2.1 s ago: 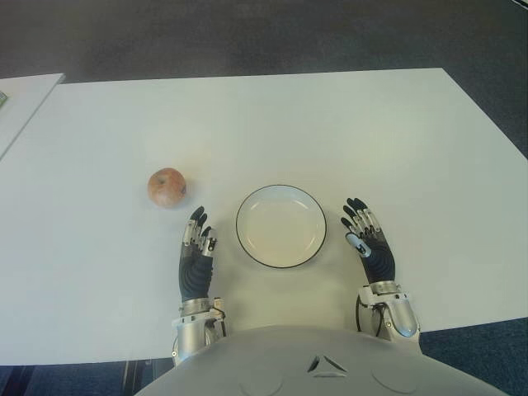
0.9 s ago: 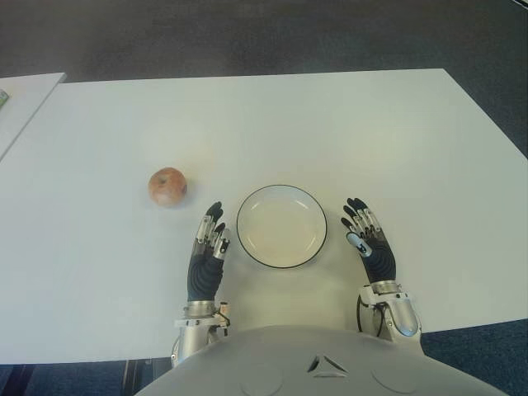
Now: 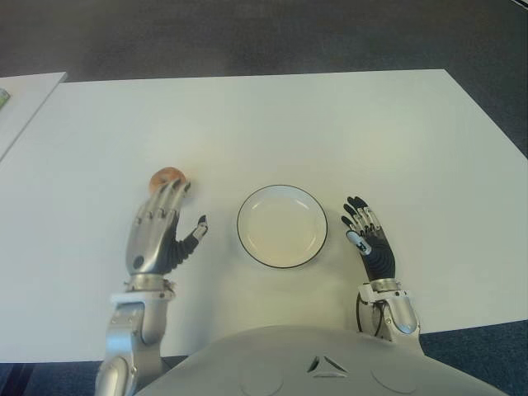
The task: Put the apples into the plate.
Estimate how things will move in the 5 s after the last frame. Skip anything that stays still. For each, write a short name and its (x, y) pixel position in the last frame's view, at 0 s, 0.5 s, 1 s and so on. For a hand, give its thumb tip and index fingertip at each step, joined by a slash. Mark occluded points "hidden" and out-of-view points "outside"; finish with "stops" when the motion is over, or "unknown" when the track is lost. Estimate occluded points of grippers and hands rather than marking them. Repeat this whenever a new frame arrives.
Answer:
left robot hand: (204, 216)/(189, 182) (188, 198)/(170, 158) (183, 191)/(165, 148) (184, 191)/(169, 148) (188, 191)/(173, 149) (193, 191)/(178, 151) (197, 195)/(183, 156) (200, 198)/(187, 161) (203, 199)/(191, 163) (203, 195)/(190, 159) (201, 191)/(189, 155)
right robot hand: (347, 232)/(356, 197) (347, 230)/(355, 195) (350, 229)/(356, 194) (353, 229)/(359, 194) (356, 229)/(362, 194) (357, 229)/(365, 195) (358, 230)/(366, 195) (361, 232)/(369, 196) (364, 234)/(372, 198) (371, 238)/(379, 200) (379, 239)/(388, 201)

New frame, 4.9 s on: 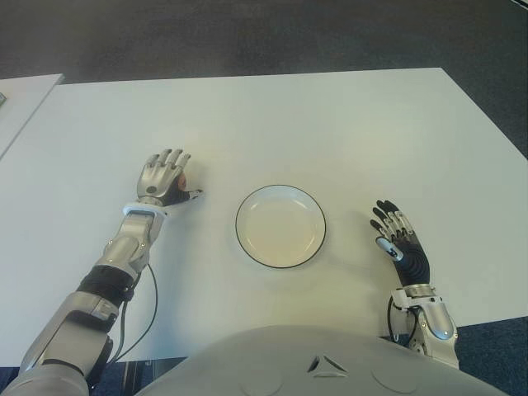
red apple: (167, 183) (166, 182) (164, 181) (160, 177) (154, 177) (148, 178) (143, 179) stops
left robot hand: (202, 191)/(190, 155) (199, 191)/(187, 155) (199, 190)/(186, 153) (197, 189)/(182, 152) (191, 189)/(174, 155) (186, 189)/(167, 157) (180, 189)/(160, 160) (180, 188)/(159, 161) (180, 187)/(158, 162) stops
right robot hand: (377, 239)/(386, 200) (387, 240)/(396, 202) (391, 242)/(401, 203) (389, 243)/(403, 201) (392, 241)/(406, 198) (394, 240)/(409, 195) (396, 238)/(412, 192) (396, 236)/(413, 191) stops

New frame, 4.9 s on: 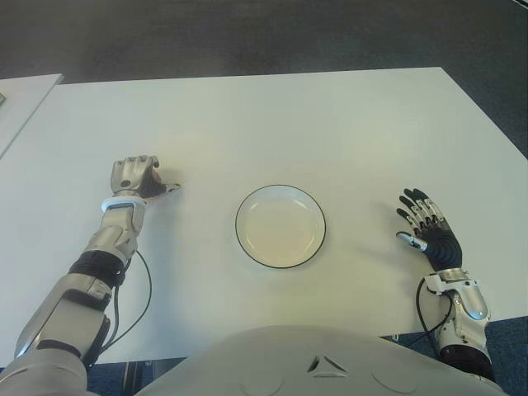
red apple: (142, 180) (142, 180) (143, 181) (143, 181) (143, 181) (143, 181) (146, 181) (161, 177) (163, 163) (167, 153) (172, 147)
left robot hand: (181, 186)/(158, 165) (180, 186)/(157, 166) (180, 186)/(157, 168) (180, 187)/(157, 169) (181, 187)/(158, 169) (181, 187)/(158, 169) (184, 188)/(161, 169) (198, 186)/(177, 166) (201, 172)/(181, 147) (206, 164)/(186, 137) (210, 161)/(191, 131)

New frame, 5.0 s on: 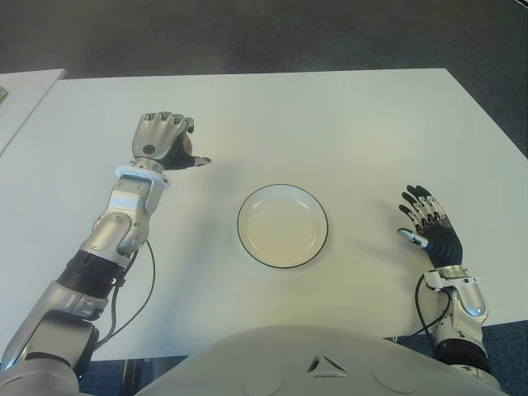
red apple: (172, 147) (212, 156) (256, 167) (280, 179) (284, 189) (283, 199) (279, 209) (272, 216) (273, 218) stops
left robot hand: (210, 161)/(191, 131) (250, 172)/(234, 139) (292, 188)/(281, 151) (316, 203)/(308, 161) (319, 214)/(314, 173) (317, 224)/(312, 185) (311, 232)/(305, 195) (303, 237)/(297, 203) (305, 238)/(301, 202) (310, 236)/(306, 192) (318, 235)/(312, 185)

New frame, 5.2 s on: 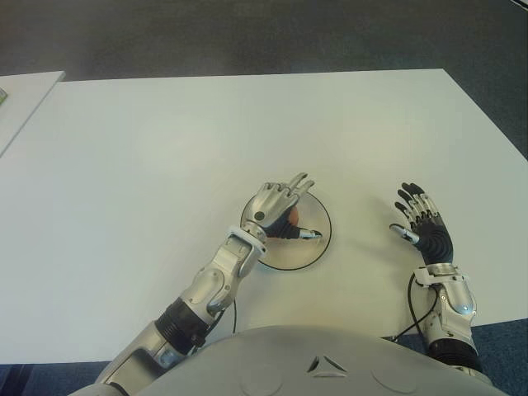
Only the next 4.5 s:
left robot hand: (322, 235)/(314, 182) (325, 235)/(315, 181) (324, 226)/(310, 174) (317, 212)/(296, 163) (287, 189)/(263, 152) (242, 183)/(219, 162) (220, 225)/(198, 201) (219, 236)/(196, 211) (219, 235)/(198, 210) (218, 233)/(200, 205)
right robot hand: (390, 226)/(411, 183) (388, 226)/(409, 183) (387, 225)/(408, 183) (387, 225)/(408, 183) (387, 225)/(408, 183) (385, 226)/(406, 183) (382, 227)/(403, 185) (378, 230)/(394, 187) (357, 240)/(364, 196) (358, 238)/(365, 194)

